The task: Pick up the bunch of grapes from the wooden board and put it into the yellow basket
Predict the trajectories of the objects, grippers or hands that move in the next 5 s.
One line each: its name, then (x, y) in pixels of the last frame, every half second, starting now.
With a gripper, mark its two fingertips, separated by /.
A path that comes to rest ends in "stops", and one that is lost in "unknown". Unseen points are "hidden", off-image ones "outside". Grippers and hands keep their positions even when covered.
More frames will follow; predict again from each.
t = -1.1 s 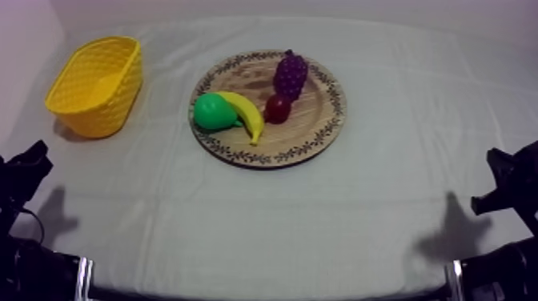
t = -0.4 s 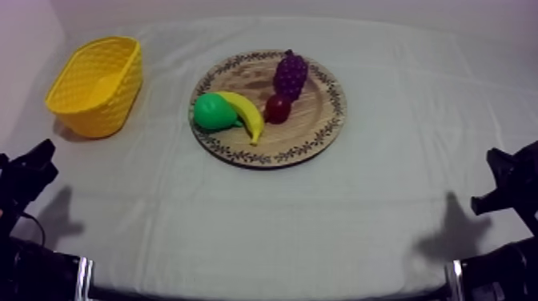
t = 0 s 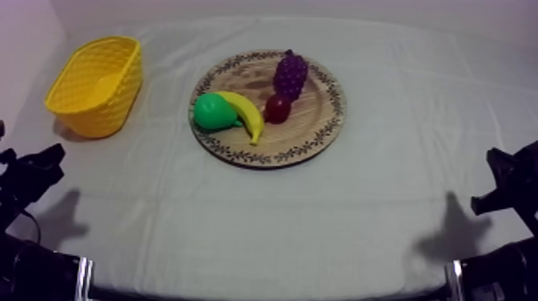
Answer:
purple grape bunch: (290, 77) (290, 77) (290, 77) (290, 77) (290, 77) (290, 77) (290, 77) (290, 77) (290, 77) (290, 74) (259, 58)
robot's left gripper: (60, 156)/(60, 156) (63, 116)/(63, 116) (108, 59)/(108, 59) (203, 39)/(203, 39) (275, 48)/(275, 48) (291, 43)/(304, 45) (269, 41)/(323, 51) (271, 56)/(321, 67) (269, 69)/(315, 79) (276, 79)/(307, 87) (280, 46)/(315, 54)

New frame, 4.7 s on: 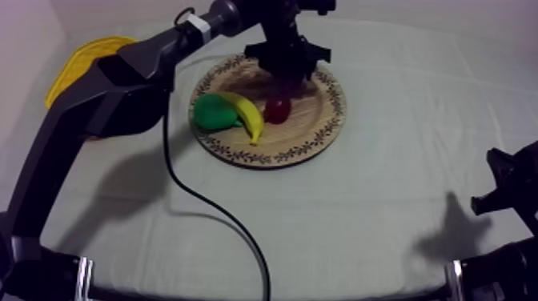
purple grape bunch: (289, 73) (238, 48) (188, 23) (117, 21) (71, 38) (83, 59) (95, 81) (103, 93) stops
dark red cherry: (277, 109) (273, 104) (268, 99) stops
robot's left gripper: (278, 72)/(309, 80) (275, 26)/(313, 33) (196, 11)/(236, 16) (94, 25)/(129, 24) (50, 46)/(81, 41) (71, 63)/(102, 59) (82, 83)/(116, 79) (72, 74)/(116, 67) (58, 68)/(84, 65) (45, 105)/(52, 105) (51, 156)/(51, 156)

